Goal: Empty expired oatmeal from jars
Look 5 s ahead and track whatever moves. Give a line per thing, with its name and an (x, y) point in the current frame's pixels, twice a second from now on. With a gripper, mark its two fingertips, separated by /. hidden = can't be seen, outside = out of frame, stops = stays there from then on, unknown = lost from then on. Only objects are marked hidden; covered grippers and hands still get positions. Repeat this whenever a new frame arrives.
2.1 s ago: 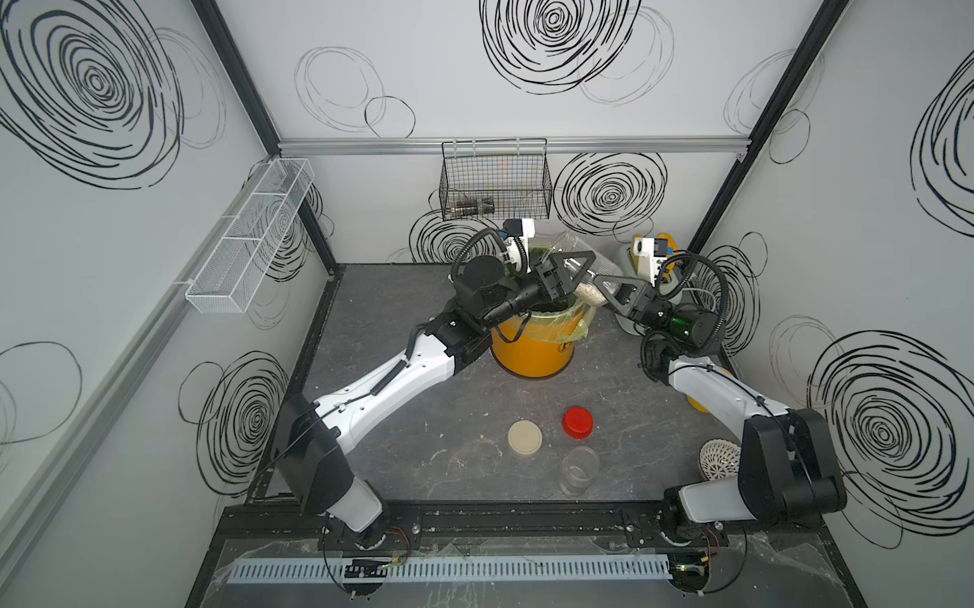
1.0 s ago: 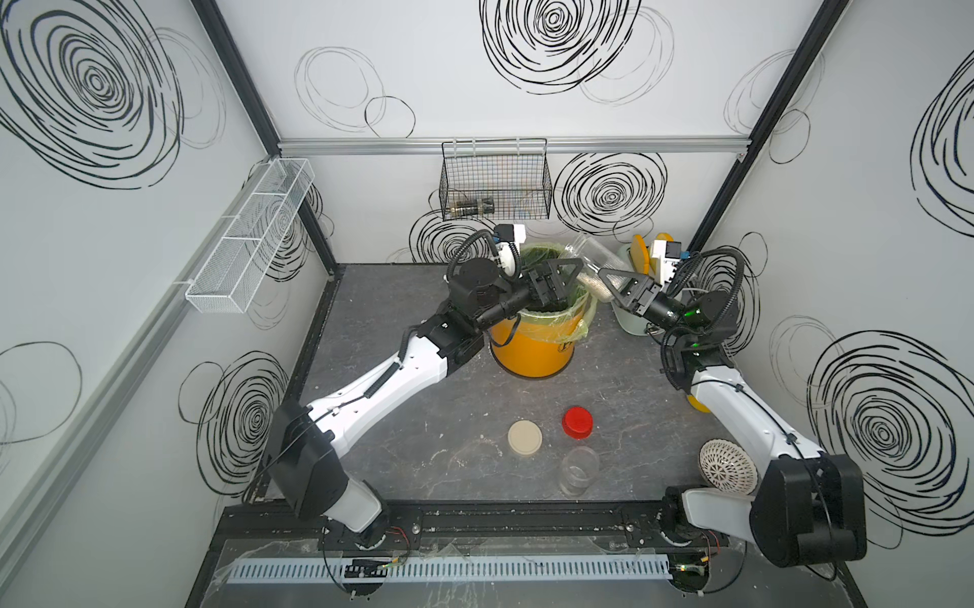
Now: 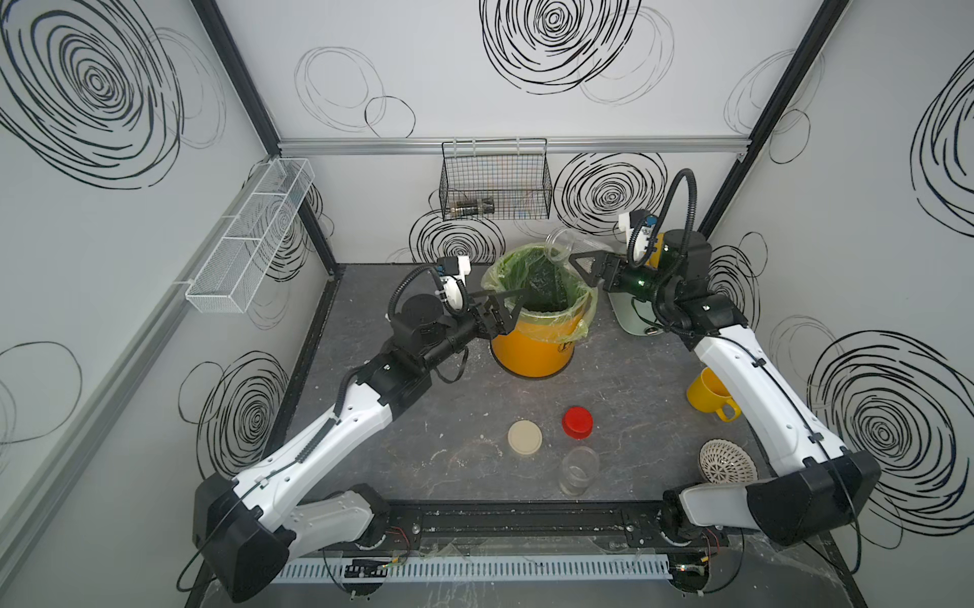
clear oatmeal jar: (578, 257) (549, 268) (553, 274) (557, 280) (550, 282) (550, 281) (559, 278) (572, 274) (584, 276) (595, 278) (602, 267)
robot's left gripper: (496, 292)/(525, 292) (483, 312)/(514, 314) (476, 319)/(507, 323) (485, 331)/(517, 338) (488, 332)/(522, 339) (488, 333)/(523, 340) (482, 330)/(516, 338) (475, 326)/(508, 332) (480, 327)/(513, 333) stops
robot's right gripper: (571, 257)/(593, 259) (552, 256)/(583, 256) (555, 270)/(588, 268) (554, 282)/(588, 277) (537, 276)/(569, 267) (542, 280)/(573, 268) (580, 271)/(611, 271) (565, 265)/(594, 270) (591, 264)/(613, 286) (593, 264)/(601, 297) (607, 240)/(617, 273)

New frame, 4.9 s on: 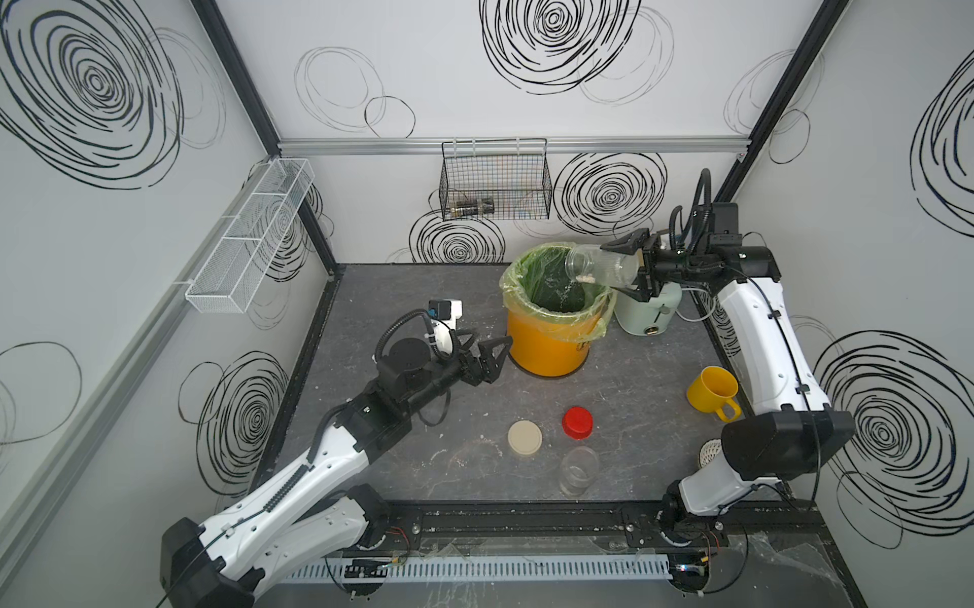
clear oatmeal jar: (603, 268) (598, 266) (577, 293) (577, 289) (578, 285) (575, 283) (568, 285) (567, 286) (570, 292) (573, 280) (582, 284)
robot's right gripper: (603, 248)/(610, 282) (593, 252)/(616, 273) (564, 290)/(596, 298) (558, 279)/(591, 286) (557, 283)/(591, 288) (564, 280)/(598, 285) (557, 282)/(591, 287) (556, 280)/(590, 285) (549, 291)/(583, 295) (561, 273)/(596, 278) (562, 276)/(596, 282)

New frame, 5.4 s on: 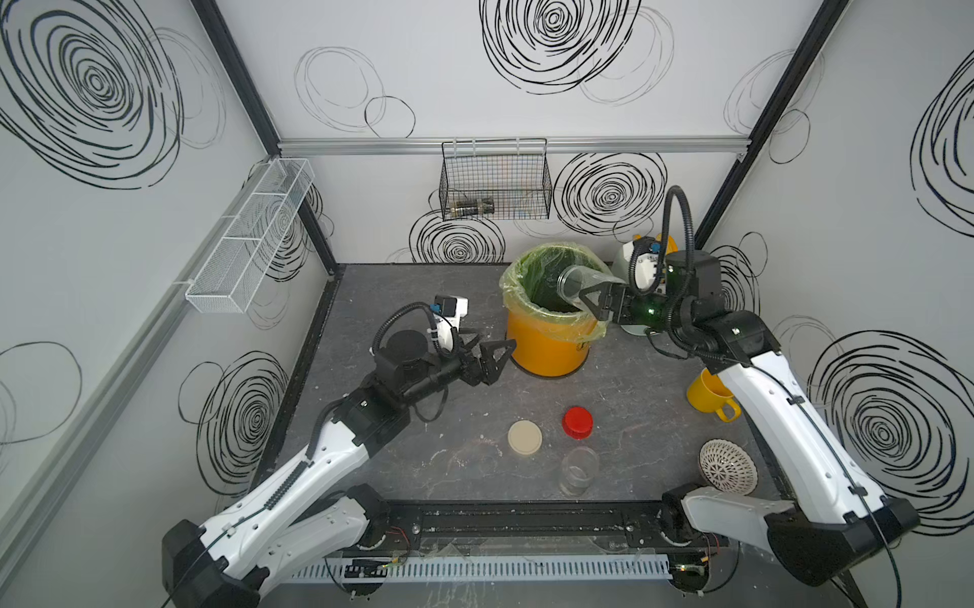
clear oatmeal jar: (590, 289) (587, 305) (581, 321) (563, 333) (544, 339) (526, 342) (508, 345) (484, 386) (476, 410) (475, 418) (474, 421)
robot's left gripper: (485, 331)/(515, 344) (499, 317)/(521, 330) (530, 336)/(544, 358) (562, 335)/(580, 360) (540, 308)/(562, 328) (530, 305)/(551, 319) (499, 314)/(527, 328) (471, 367)/(505, 384) (466, 386)/(499, 402) (469, 396)/(500, 411) (467, 396)/(498, 410)
robot's right gripper: (582, 293)/(610, 295) (582, 318)/(604, 299) (573, 351)/(595, 310) (557, 365)/(576, 319) (539, 365)/(559, 321) (530, 364)/(549, 321) (552, 386)/(574, 335) (588, 402)/(616, 359) (584, 384)/(617, 350) (600, 364)/(637, 340) (600, 364)/(637, 340)

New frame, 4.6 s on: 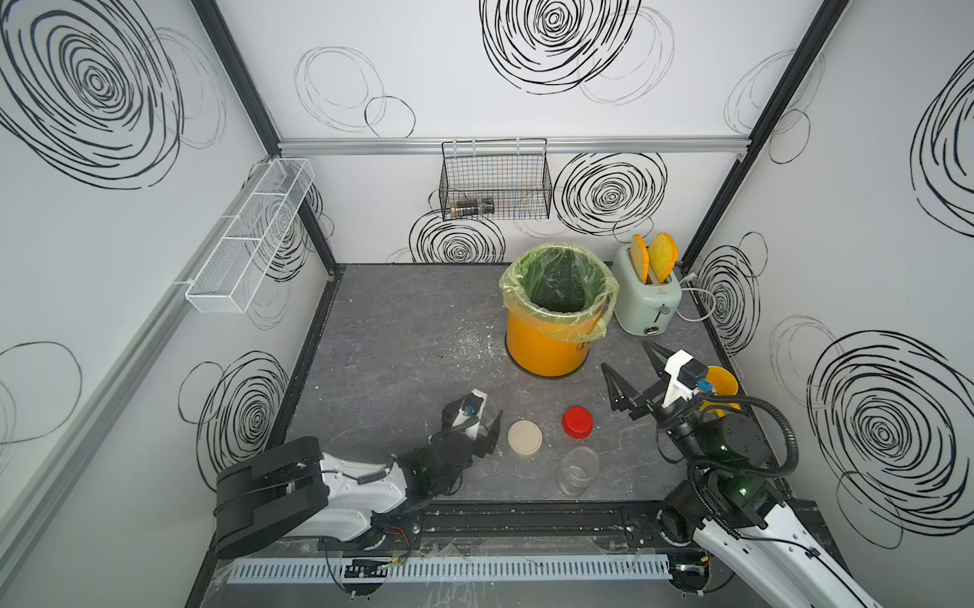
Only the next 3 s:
robot's left gripper: (468, 397)/(500, 412) (466, 397)/(497, 411) (461, 392)/(498, 407) (410, 350)/(451, 351) (379, 354)/(418, 355) (383, 346)/(420, 347) (384, 344)/(421, 346)
robot's right gripper: (600, 364)/(637, 340) (600, 364)/(637, 340) (600, 363)/(637, 340) (623, 342)/(666, 340) (634, 349)/(674, 355) (638, 340)/(676, 347) (634, 341)/(672, 348)

